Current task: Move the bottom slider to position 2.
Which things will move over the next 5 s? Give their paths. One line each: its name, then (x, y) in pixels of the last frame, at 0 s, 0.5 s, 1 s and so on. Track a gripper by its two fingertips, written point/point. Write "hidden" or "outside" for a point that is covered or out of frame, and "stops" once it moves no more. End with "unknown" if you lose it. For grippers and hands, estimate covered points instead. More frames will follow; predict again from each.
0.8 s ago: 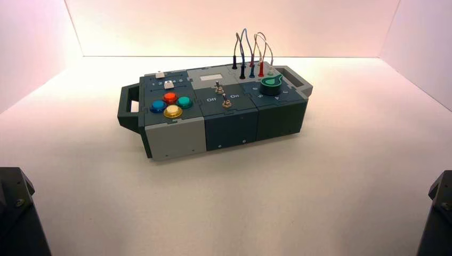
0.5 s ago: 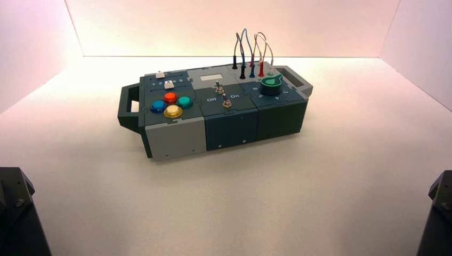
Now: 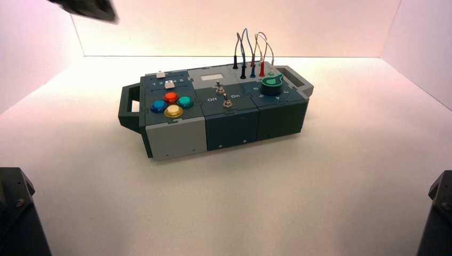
left gripper: (113, 22)/(117, 21) (137, 44)/(141, 44) (162, 67)/(165, 66) (173, 78)/(176, 77) (176, 81)/(179, 80) (178, 83)/(181, 83) (174, 84)/(177, 83) (171, 87)/(174, 86) stops

